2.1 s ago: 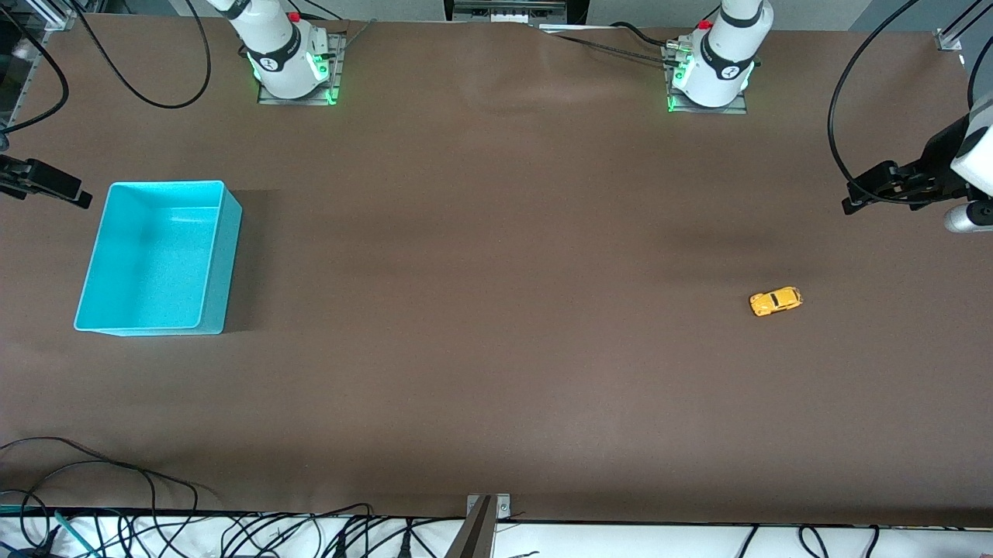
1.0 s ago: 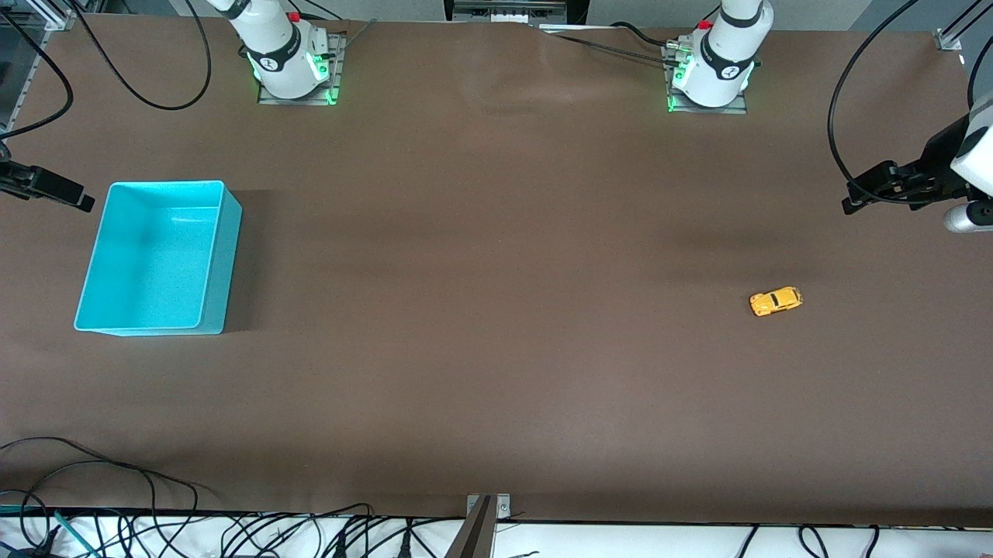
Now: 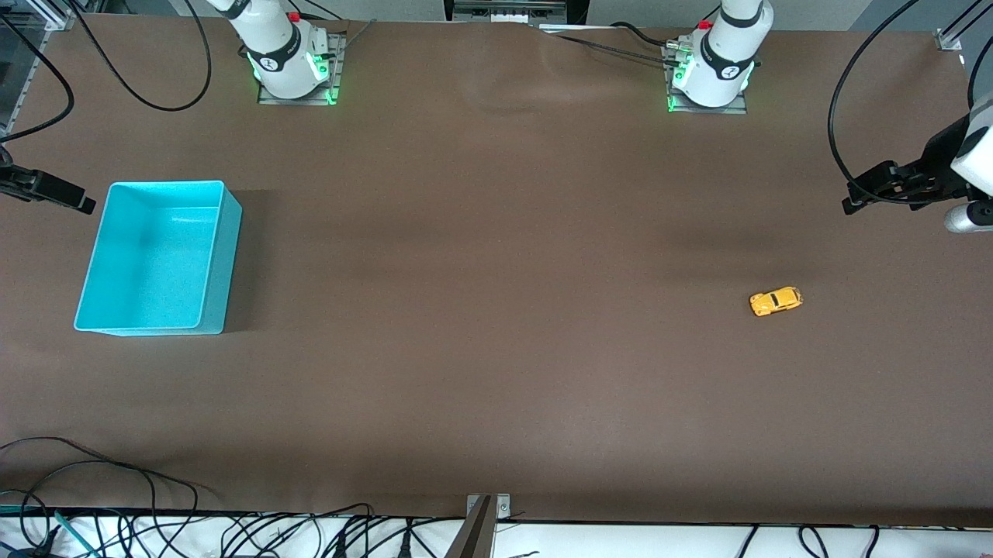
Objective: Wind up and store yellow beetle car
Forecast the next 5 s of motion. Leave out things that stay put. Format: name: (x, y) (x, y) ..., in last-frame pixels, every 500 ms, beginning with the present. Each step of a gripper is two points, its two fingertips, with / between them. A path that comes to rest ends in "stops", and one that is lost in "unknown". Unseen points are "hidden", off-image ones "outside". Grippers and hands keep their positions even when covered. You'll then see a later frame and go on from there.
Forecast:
robot's left gripper: (847, 207)/(908, 203) (847, 207)/(908, 203) (848, 207)/(908, 203) (848, 207)/(908, 203) (848, 207)/(908, 203) (848, 207)/(908, 203) (848, 207)/(908, 203) (848, 207)/(908, 203) (852, 208)/(912, 203) (881, 217)/(938, 207) (904, 226)/(960, 211)

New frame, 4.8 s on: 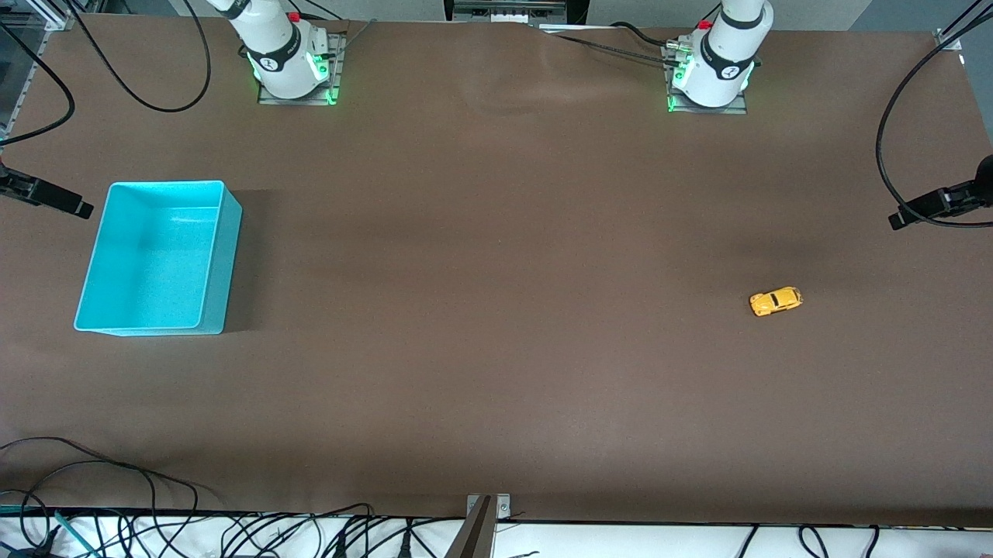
yellow toy beetle car: (776, 301) (776, 301) (776, 301) (776, 301) (776, 301) (776, 301) (776, 301) (776, 301) (775, 302) (765, 292) (755, 282)
robot's left gripper: (895, 222)/(950, 210) (912, 230)/(965, 209) (912, 249)/(943, 206) (888, 289)/(894, 242) (837, 318)/(834, 274) (801, 333)/(792, 293) (794, 328)/(783, 289) (782, 320)/(773, 284) (783, 311)/(778, 294) (772, 296)/(769, 279) (754, 288)/(753, 271)

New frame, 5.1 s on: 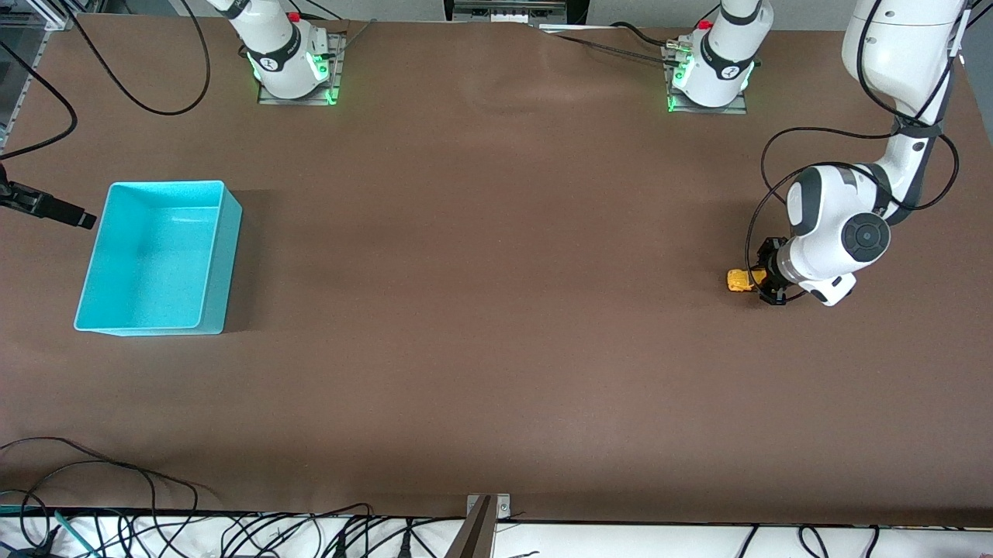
yellow toy beetle car: (752, 279) (767, 280) (785, 281) (809, 283) (822, 284) (822, 284) (824, 288) (785, 287) (605, 285) (419, 282) (281, 282)
robot's left gripper: (755, 288)/(754, 271) (766, 288)/(764, 271) (790, 289)/(787, 272) (815, 290)/(812, 274) (827, 292)/(825, 275) (825, 300)/(821, 276) (831, 315)/(825, 279) (841, 300)/(836, 261) stops
robot's right gripper: (41, 206)/(91, 222) (42, 207)/(92, 223) (44, 207)/(93, 223) (42, 208)/(92, 224) (42, 208)/(92, 224) (42, 208)/(92, 224) (43, 208)/(92, 225) (43, 209)/(92, 226) (55, 215)/(103, 231) (63, 219)/(112, 234) (112, 231)/(164, 234)

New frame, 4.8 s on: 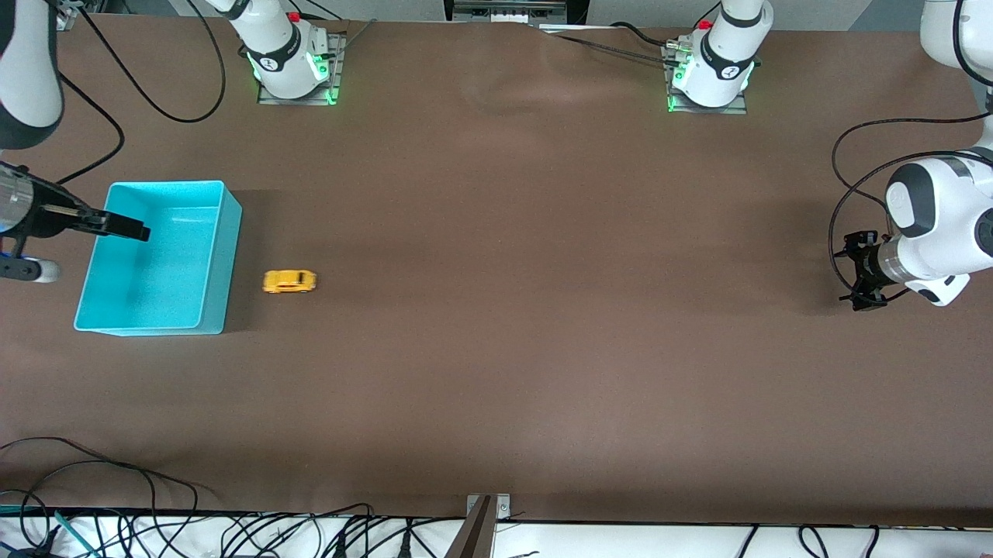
yellow toy beetle car: (290, 281) (261, 284) (261, 284) (261, 284) (261, 284) (261, 284) (261, 283) (261, 280) (261, 276) (235, 263) (203, 247)
robot's left gripper: (843, 298)/(838, 258) (850, 300)/(843, 258) (885, 298)/(876, 254) (909, 260)/(911, 213) (883, 251)/(908, 210) (858, 232)/(904, 208) (868, 205)/(924, 186) (839, 191)/(900, 178) (841, 163)/(905, 156) (816, 166)/(880, 163) (810, 161)/(876, 160)
robot's right gripper: (93, 226)/(145, 234) (152, 243)/(201, 229) (171, 284)/(207, 250) (200, 302)/(223, 262) (237, 310)/(248, 269) (245, 308)/(256, 269) (249, 303)/(258, 266) (253, 294)/(258, 275) (254, 285)/(259, 266) (193, 278)/(201, 259) (146, 257)/(157, 241)

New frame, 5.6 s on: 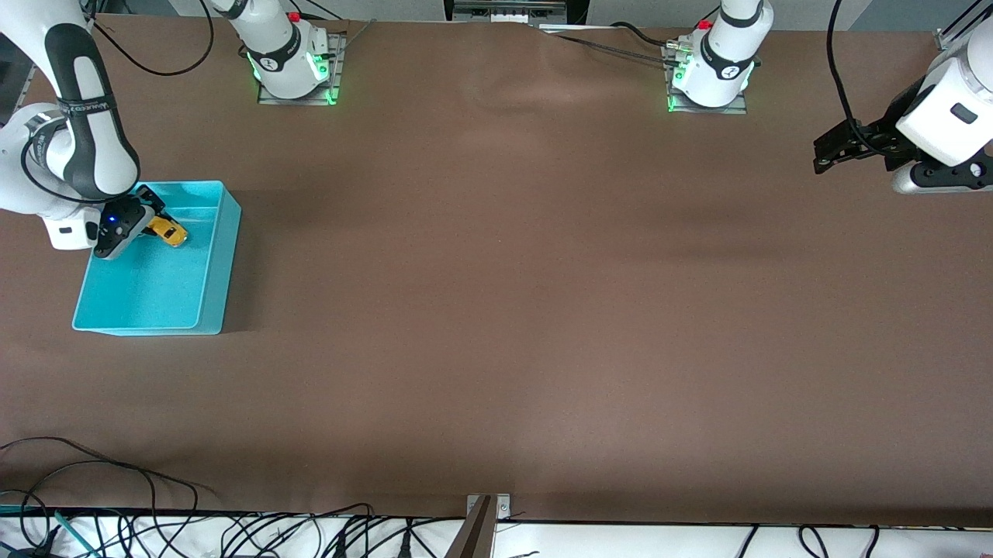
robot's right gripper: (154, 232)/(167, 218) (155, 227)/(167, 213) (151, 229)/(168, 211) (122, 244)/(144, 221) (87, 240)/(126, 223) (97, 231)/(149, 225) (87, 220)/(143, 222) (87, 222)/(143, 224) (72, 211)/(130, 213) (73, 200)/(132, 202) (79, 206)/(137, 208)

